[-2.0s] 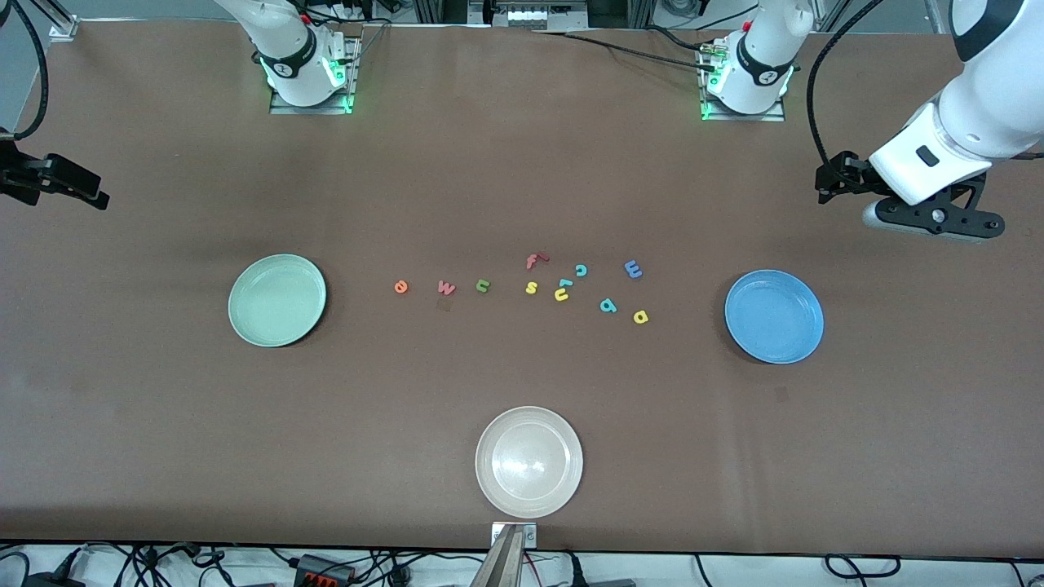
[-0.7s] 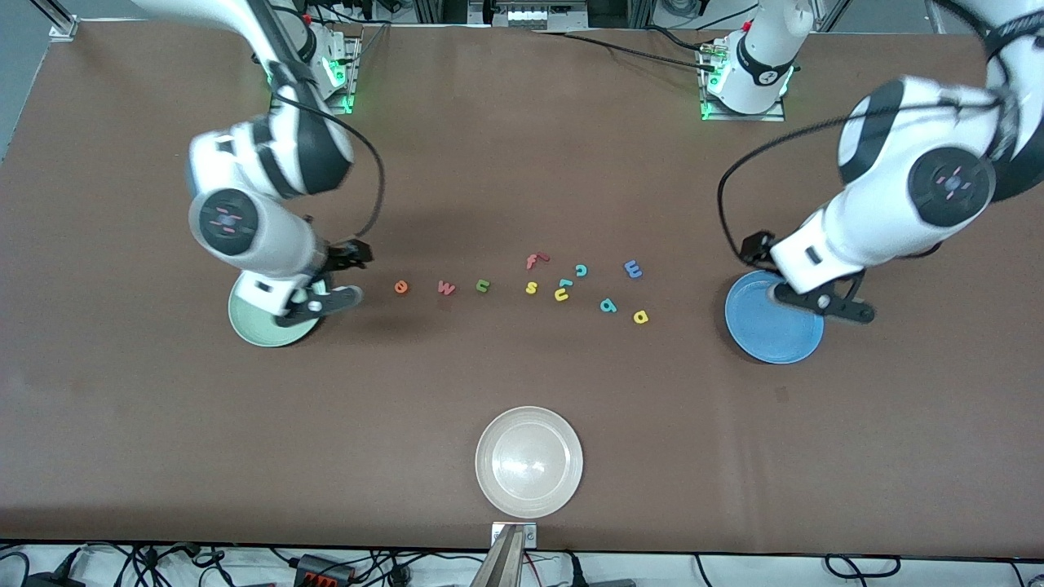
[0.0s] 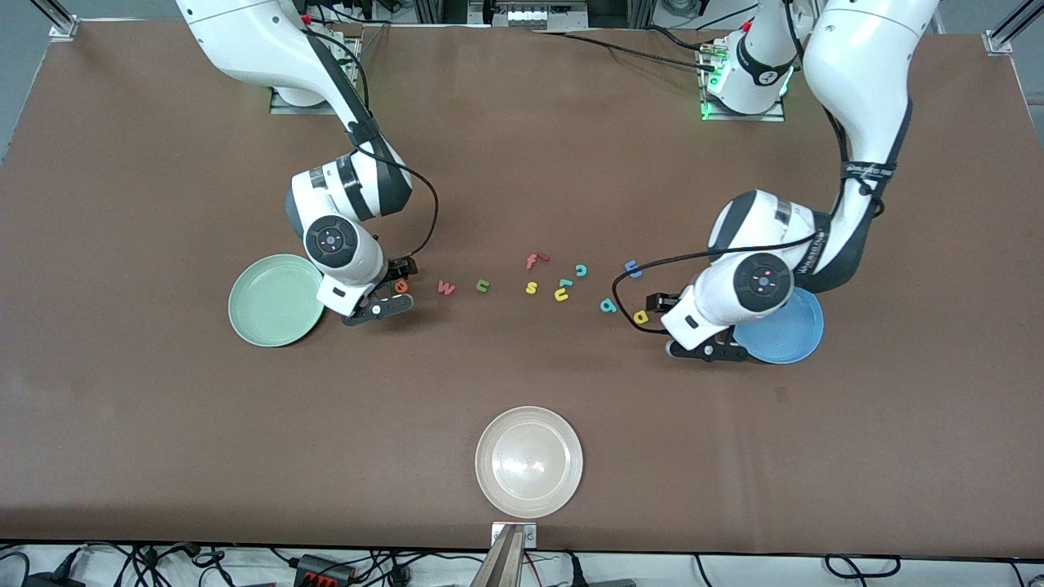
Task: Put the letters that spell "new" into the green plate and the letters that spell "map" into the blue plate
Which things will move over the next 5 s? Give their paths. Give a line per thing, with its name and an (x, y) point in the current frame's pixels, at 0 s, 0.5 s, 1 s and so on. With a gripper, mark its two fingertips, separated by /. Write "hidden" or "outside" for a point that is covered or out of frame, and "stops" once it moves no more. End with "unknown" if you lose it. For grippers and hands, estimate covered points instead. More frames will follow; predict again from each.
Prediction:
orange letter e: (401, 287) hidden hidden hidden hidden hidden hidden hidden hidden (294, 290) (294, 290)
blue letter m: (633, 269) hidden hidden hidden hidden hidden hidden hidden (754, 326) stops
robot's left gripper: (659, 308)/(704, 312) (615, 274)/(656, 263) (618, 273)/(653, 263) (624, 274)/(640, 270) (643, 278)/(654, 275) (730, 307)/(744, 307) (750, 318)/(769, 321) (692, 317)/(736, 330) (639, 321)/(683, 325) (631, 324)/(668, 325) (630, 321)/(651, 321)
robot's right gripper: (362, 288)/(402, 276) (380, 293)/(413, 283) (387, 292)/(414, 284) (392, 291)/(410, 286) (393, 293)/(405, 290) (301, 292)/(314, 291) (289, 284)/(301, 284) (280, 298)/(316, 298) (362, 294)/(405, 283) (405, 293)/(435, 270) (423, 300)/(444, 276)

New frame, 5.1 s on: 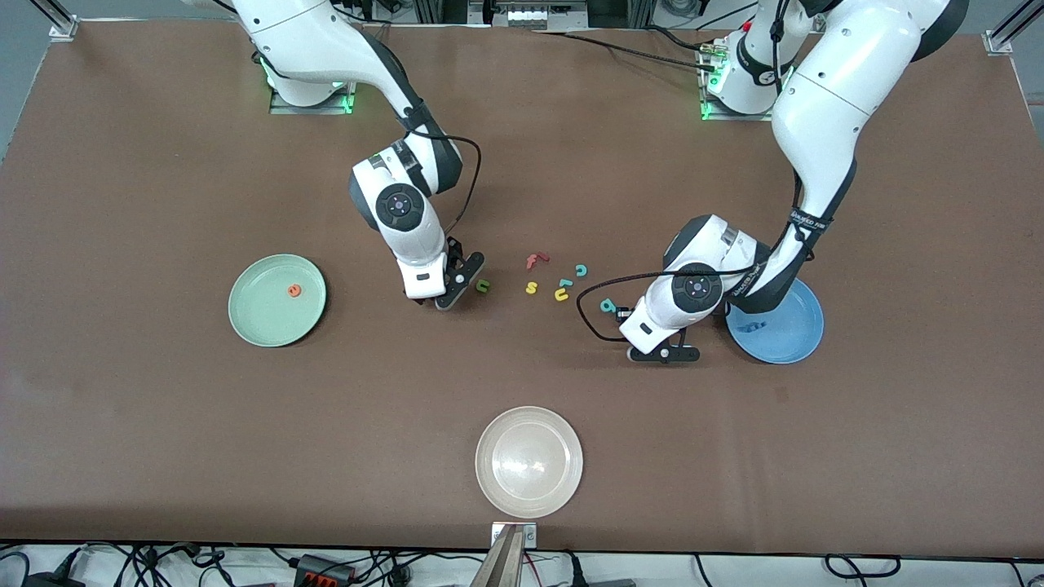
robot's left gripper: (632, 321)/(650, 321) (643, 321)/(656, 321) (744, 338)/(759, 342) (757, 329)/(782, 337) (705, 320)/(748, 333) (627, 316)/(670, 314) (603, 315)/(636, 308) (600, 310)/(625, 305) (607, 309)/(618, 307) (647, 315)/(659, 314) (742, 323)/(755, 324)
robot's right gripper: (430, 297)/(450, 273) (434, 302)/(451, 278) (440, 297)/(447, 287) (380, 300)/(389, 292) (266, 287)/(278, 282) (251, 288)/(265, 284) (266, 305)/(310, 298) (366, 296)/(406, 283) (434, 292)/(461, 268) (463, 295)/(484, 269) (473, 299)/(490, 273)

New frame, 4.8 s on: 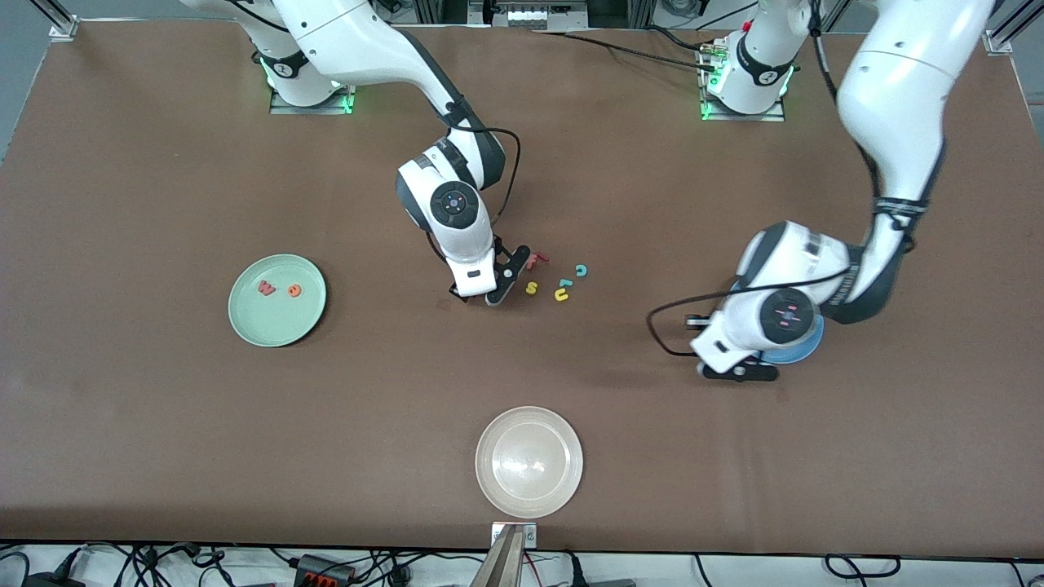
robot's left gripper: (708, 324)/(721, 325) (741, 321)/(763, 322) (730, 323)/(776, 327) (774, 311)/(832, 317) (805, 266)/(870, 272) (839, 236)/(903, 238) (835, 225)/(900, 229) (842, 231)/(907, 235) (846, 225)/(913, 232) stops
robot's right gripper: (472, 294)/(489, 268) (473, 301)/(489, 277) (477, 297)/(486, 284) (453, 296)/(460, 287) (320, 297)/(331, 291) (266, 281)/(278, 278) (287, 285)/(299, 282) (277, 295)/(311, 288) (253, 304)/(298, 296) (236, 313)/(283, 312) (148, 281)/(208, 284)

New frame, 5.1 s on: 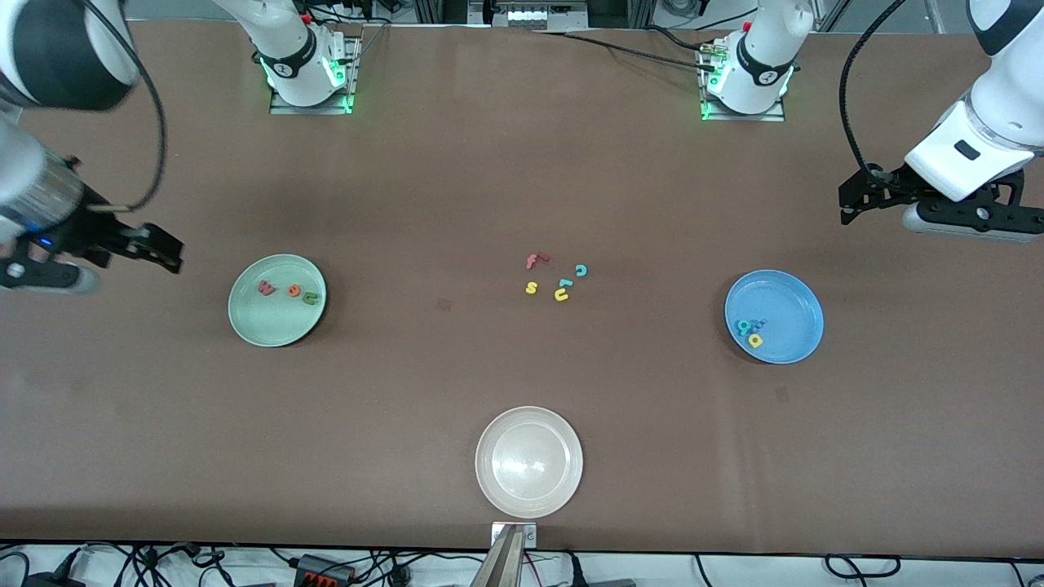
robot's right gripper: (107, 262)/(173, 267) (29, 244)/(89, 259) (76, 262)/(135, 269) (59, 255)/(127, 259) (26, 233)/(92, 236) (30, 232)/(97, 236) (43, 213)/(108, 216) (44, 211)/(109, 214) (48, 212)/(113, 214) stops

